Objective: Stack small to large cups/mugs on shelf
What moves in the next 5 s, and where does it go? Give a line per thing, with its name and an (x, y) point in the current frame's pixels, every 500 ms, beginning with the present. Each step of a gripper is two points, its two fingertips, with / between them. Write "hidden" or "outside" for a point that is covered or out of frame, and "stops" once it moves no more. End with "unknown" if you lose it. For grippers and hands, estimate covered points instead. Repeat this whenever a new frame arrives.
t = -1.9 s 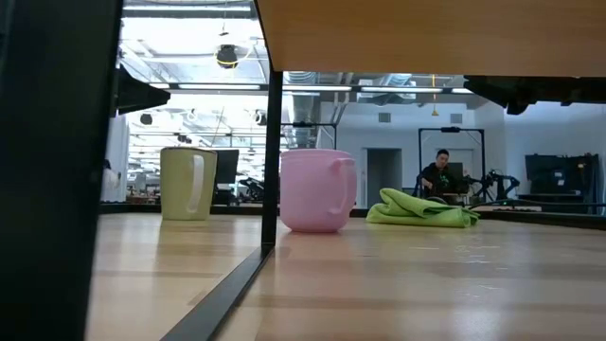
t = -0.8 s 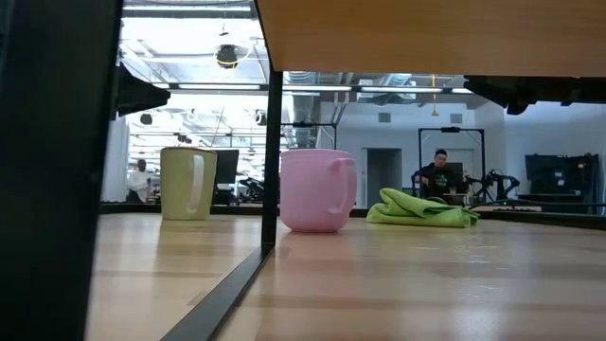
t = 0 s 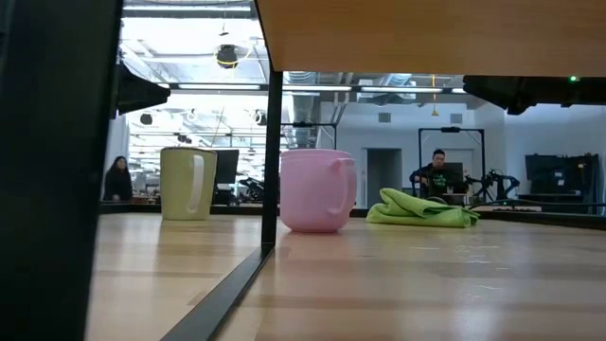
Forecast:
left gripper: (169, 92)/(166, 99) (169, 93)/(166, 102) (170, 93)/(166, 103) (174, 86)/(171, 96) (182, 80)/(178, 88) (195, 94)/(186, 99) (190, 112)/(180, 115) (186, 129)/(175, 131) (180, 148)/(170, 147) (177, 161)/(169, 158) (175, 163)/(168, 160)
right gripper: (463, 79)/(464, 87) (463, 81)/(463, 86) (463, 81)/(463, 86) (463, 89)/(463, 94) (462, 99)/(462, 104) (462, 99)/(462, 104) (462, 96)/(462, 102) stops

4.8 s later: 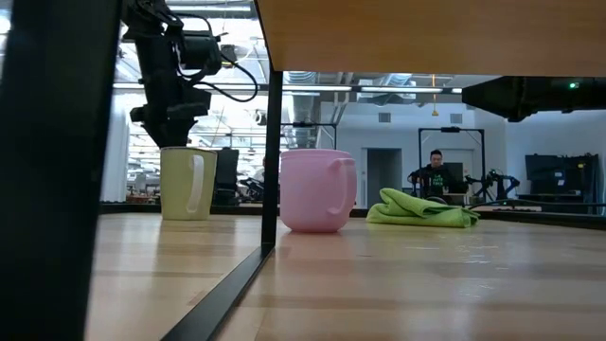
light green mug: (188, 184) (188, 184) (189, 184) (185, 183) (188, 183) (191, 183) (194, 183) (199, 179) (221, 161) (243, 143) (271, 116)
left gripper: (176, 163)/(169, 159) (174, 164)/(168, 160) (173, 164)/(169, 162) (170, 186)/(167, 183) (174, 180)/(170, 178) (178, 174)/(174, 173) (180, 171)/(176, 170) (185, 167)/(182, 166) (208, 149)/(204, 148) (230, 131)/(227, 130) (256, 104)/(252, 105)

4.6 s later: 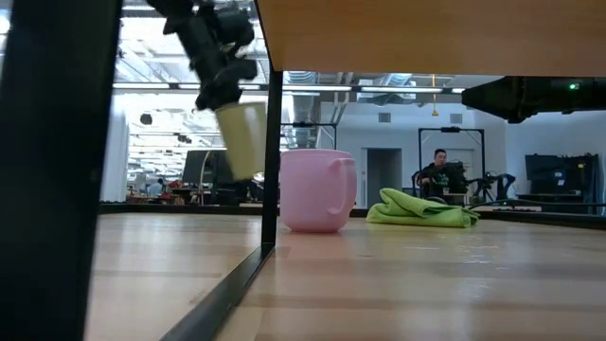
light green mug: (247, 139) (277, 110) (307, 88) (332, 91) (337, 87) (344, 57) hidden hidden hidden hidden hidden
left gripper: (235, 127)/(231, 127) (261, 99)/(257, 99) (290, 75)/(286, 76) (321, 72)/(317, 73) (329, 64)/(325, 65) (334, 31)/(330, 32) outside outside outside outside outside

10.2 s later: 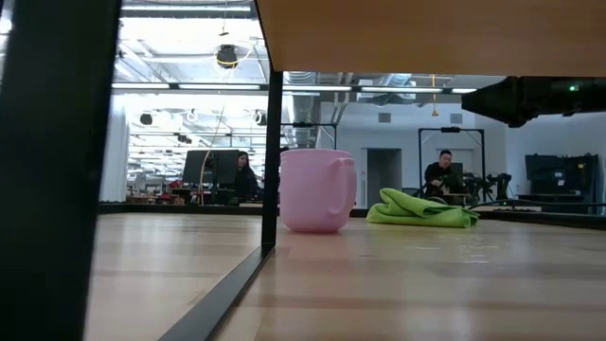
left gripper: outside outside outside outside (200, 66)/(196, 75) (200, 62)/(198, 72) (189, 62)/(186, 74) (169, 52)/(164, 68) outside outside outside

